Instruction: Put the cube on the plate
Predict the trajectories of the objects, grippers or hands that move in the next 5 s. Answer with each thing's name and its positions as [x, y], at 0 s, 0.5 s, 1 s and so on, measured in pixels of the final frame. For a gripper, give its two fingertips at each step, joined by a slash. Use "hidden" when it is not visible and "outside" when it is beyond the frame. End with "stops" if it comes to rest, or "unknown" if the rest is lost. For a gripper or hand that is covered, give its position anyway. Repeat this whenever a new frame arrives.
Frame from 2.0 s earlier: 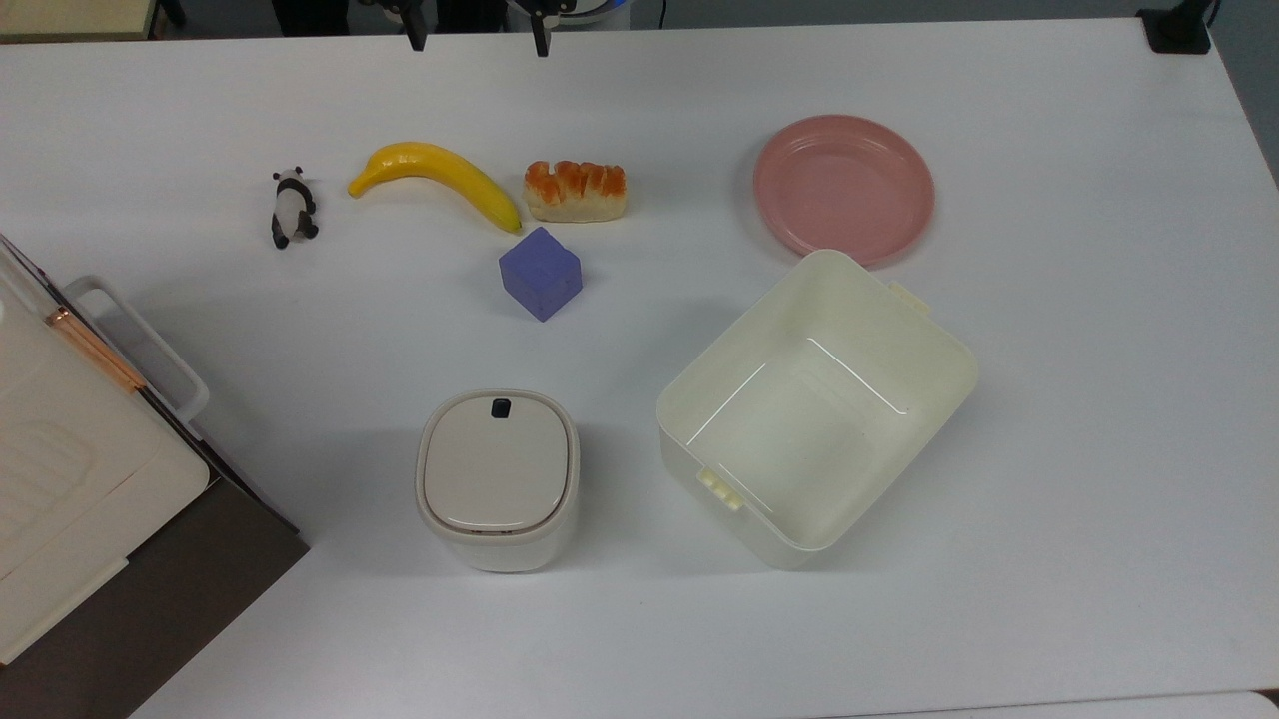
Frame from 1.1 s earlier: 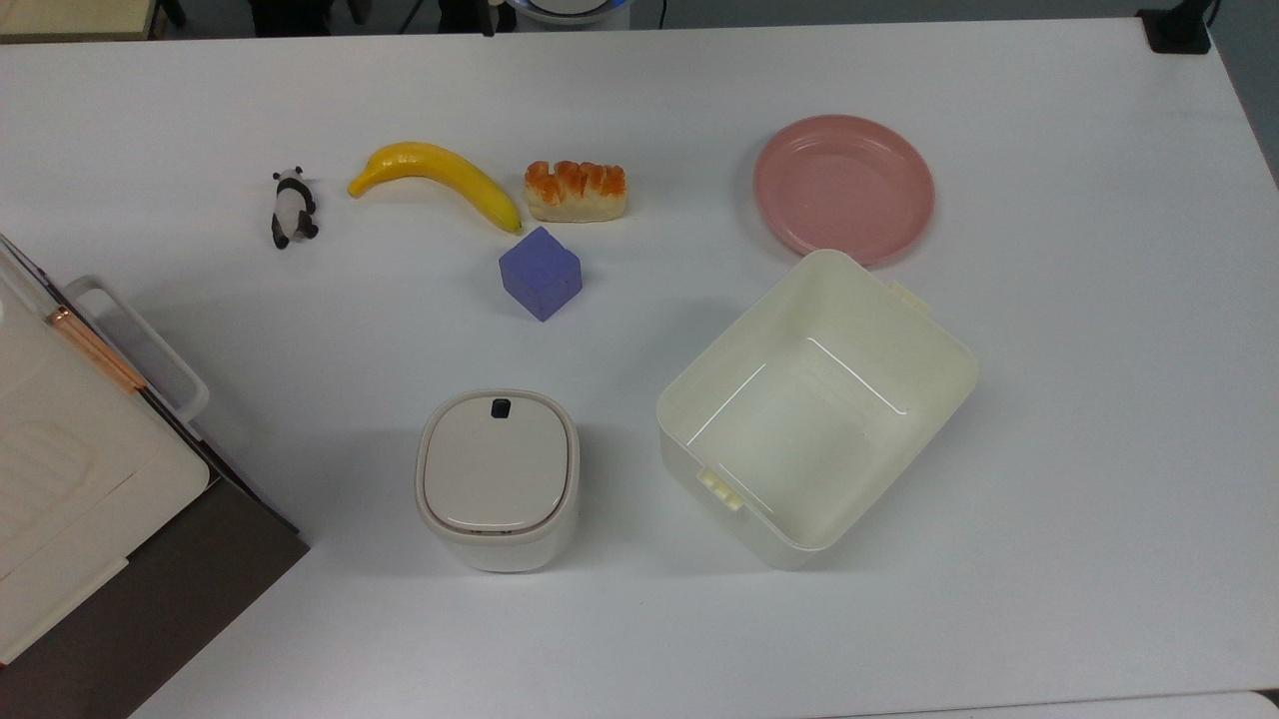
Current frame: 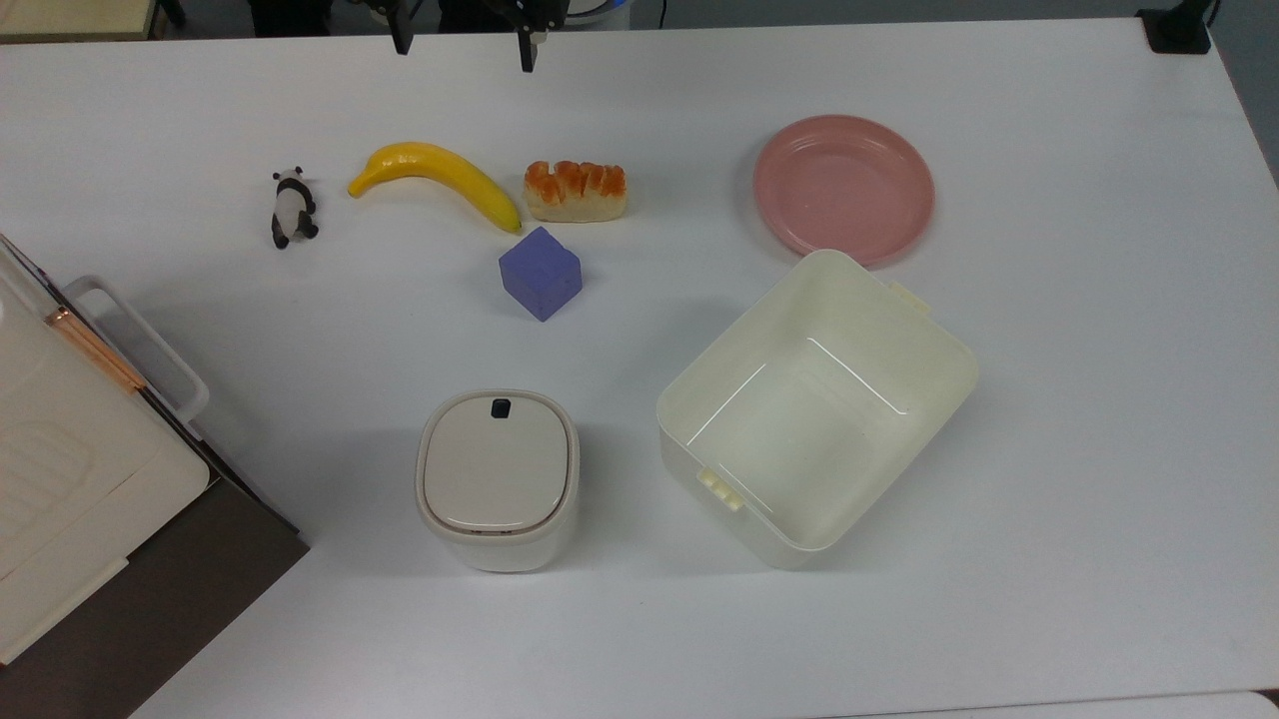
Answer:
black robot gripper: [402, 54]/[528, 70] [406, 56]/[532, 74] [408, 58]/[534, 74] [415, 65]/[537, 81] [421, 68]/[543, 84] [427, 80]/[548, 94] [446, 195]/[553, 209] [444, 229]/[540, 237] [480, 244]/[565, 246] [498, 258]/[541, 256] [521, 260]/[542, 259]

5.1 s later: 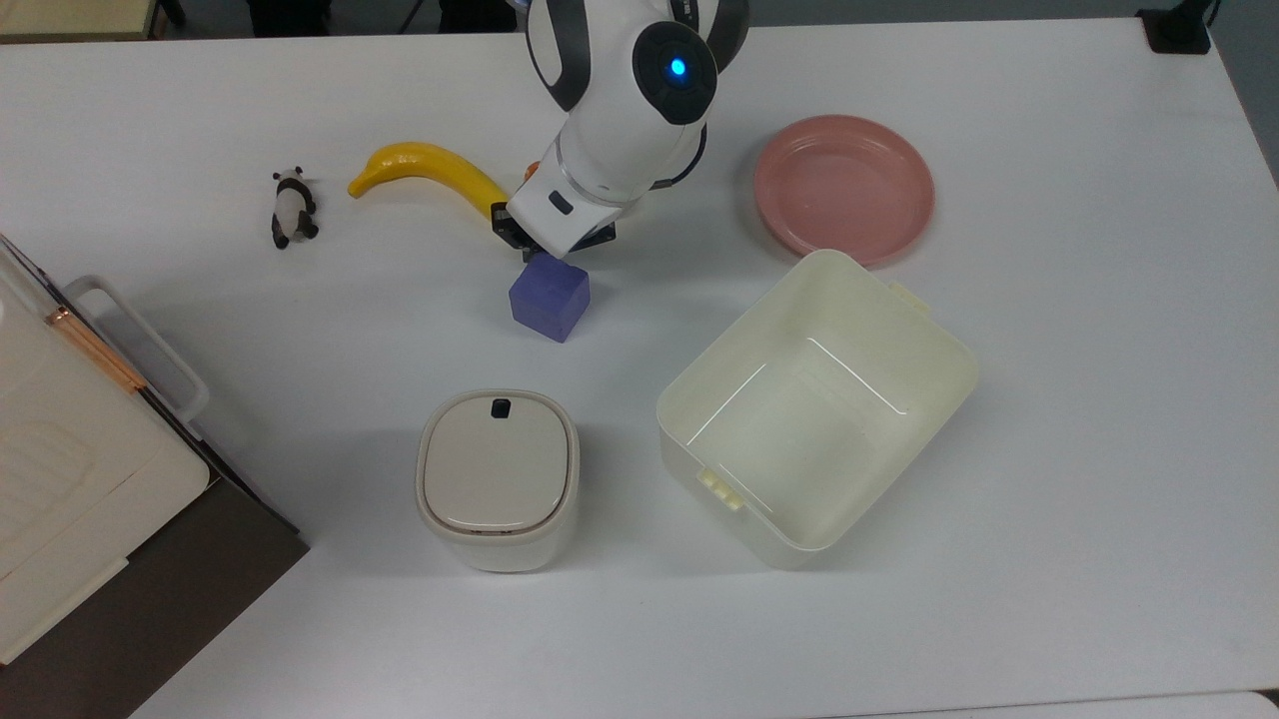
purple cube: [550, 296] [553, 300] [566, 306] [585, 312] [608, 320] [607, 320] [598, 317] [566, 307] [546, 304] [542, 304] [527, 307]
black robot gripper: [526, 260]/[544, 260] [514, 258]/[545, 258] [480, 255]/[560, 263] [478, 255]/[570, 266] [522, 267]/[614, 276] [588, 299]/[676, 311] [572, 322]/[656, 338] [532, 297]/[618, 323] [529, 281]/[608, 304] [502, 261]/[586, 291] [485, 260]/[552, 286]

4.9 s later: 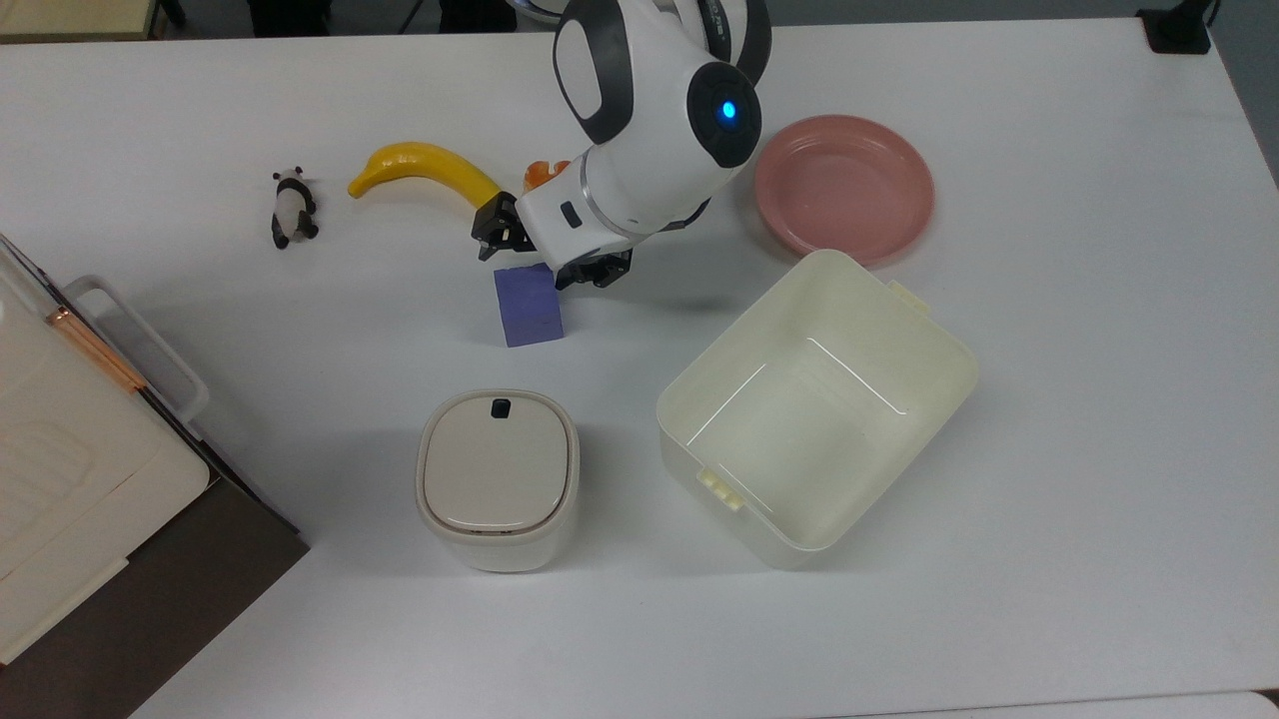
purple cube: [530, 306] [512, 315] [504, 318] [542, 313] [642, 275] [789, 185] [861, 136] [845, 157] [828, 198] [845, 200] [845, 200]
black robot gripper: [482, 258]/[558, 288] [499, 271]/[523, 281] [502, 274]/[512, 280] [538, 268]/[548, 274] [631, 229]/[640, 236] [769, 140]/[777, 147] [837, 90]/[845, 100] [826, 93]/[848, 103] [805, 95]/[863, 110] [744, 97]/[819, 118] [570, 82]/[684, 104]

